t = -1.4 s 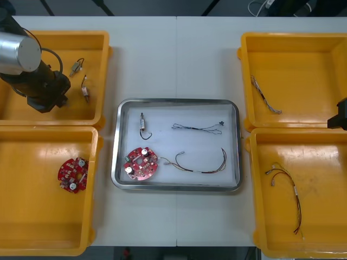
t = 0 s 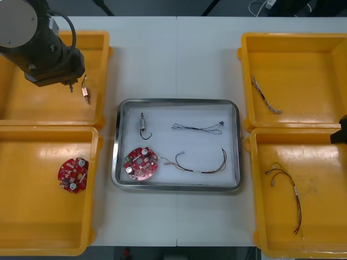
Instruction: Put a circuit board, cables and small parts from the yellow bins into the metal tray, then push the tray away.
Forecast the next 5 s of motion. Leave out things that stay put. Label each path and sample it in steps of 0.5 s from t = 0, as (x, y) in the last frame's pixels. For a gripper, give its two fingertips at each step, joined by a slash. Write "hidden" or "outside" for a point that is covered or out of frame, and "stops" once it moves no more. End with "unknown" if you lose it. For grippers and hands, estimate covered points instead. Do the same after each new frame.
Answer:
small silver solenoid with wire: (70, 80) hidden hidden hidden hidden hidden hidden hidden (155, 124) stops
small silver solenoid with wire: (143, 126) (143, 126) (143, 126) (143, 126) hidden hidden hidden hidden (136, 126) stops
robot's left gripper: (75, 81)/(70, 83) (118, 89)/(113, 92) (138, 101)/(133, 103) (151, 115)/(147, 117) (159, 123)/(154, 124) (160, 128)/(156, 130) (162, 126)/(148, 129) (167, 126)/(150, 130) (144, 110)/(125, 116) (97, 85)/(76, 86) (63, 80)/(42, 79)

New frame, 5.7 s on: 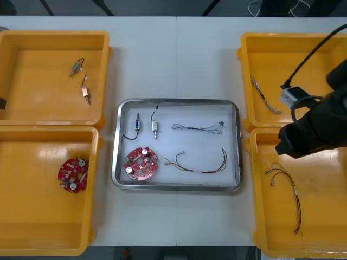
metal tray: (177, 145) (177, 145) (177, 145) (177, 145) (177, 147) (177, 140) (177, 127) (177, 114) (174, 97) (176, 77) (178, 66)
round red circuit board: (141, 164) (141, 164) (141, 164) (141, 164) (141, 165) (141, 159) (141, 146) (142, 134) (139, 118) (143, 96) (146, 84)
small silver solenoid with wire: (155, 124) (155, 124) (155, 124) (155, 124) (155, 126) (155, 119) (154, 108) (153, 97) (150, 81) (154, 62) (156, 51)
small silver solenoid with wire: (136, 126) (136, 126) (136, 126) (136, 126) (136, 128) (136, 122) (136, 111) (136, 100) (132, 85) (137, 65) (140, 54)
thin dark twisted cable: (198, 128) (198, 128) (198, 128) (198, 128) (199, 130) (199, 124) (197, 112) (196, 100) (191, 83) (194, 65) (196, 54)
red, black and yellow cable: (196, 165) (196, 165) (196, 165) hidden (196, 167) (196, 160) (195, 146) (195, 133) (190, 115) (193, 95) (195, 83)
robot's left gripper: (3, 107)/outside outside outside stops
robot's right gripper: (276, 152)/(294, 146) (240, 159)/(254, 148) (205, 184)/(211, 165) (179, 196)/(182, 177) (176, 201)/(178, 182) (177, 192)/(177, 186) (178, 174)/(178, 169) (178, 156)/(178, 151) (175, 137)/(175, 133) (176, 115)/(176, 110) (179, 101)/(179, 97)

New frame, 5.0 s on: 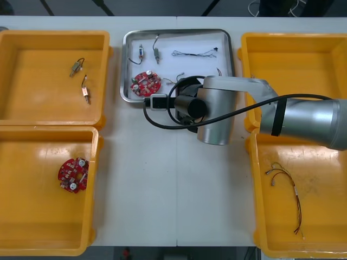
metal tray: (178, 66) (177, 60) (176, 57) stops
round red circuit board: (146, 84) (145, 78) (144, 74) stops
small silver solenoid with wire: (156, 51) (156, 45) (156, 42) stops
small silver solenoid with wire: (140, 54) (140, 48) (140, 44) stops
thin dark twisted cable: (196, 54) (195, 49) (195, 47) (195, 47) hidden hidden (195, 47) stops
red, black and yellow cable: (195, 83) (194, 77) (193, 74) (193, 74) hidden hidden (193, 74) stops
robot's right gripper: (179, 101)/(179, 97) (177, 92)/(177, 88) (175, 96)/(175, 84) (176, 99)/(175, 83) (185, 107)/(187, 89) (206, 99)/(217, 83) (255, 105)/(273, 96) (309, 119)/(329, 115) (339, 139)/outside (336, 138)/outside (336, 139)/outside

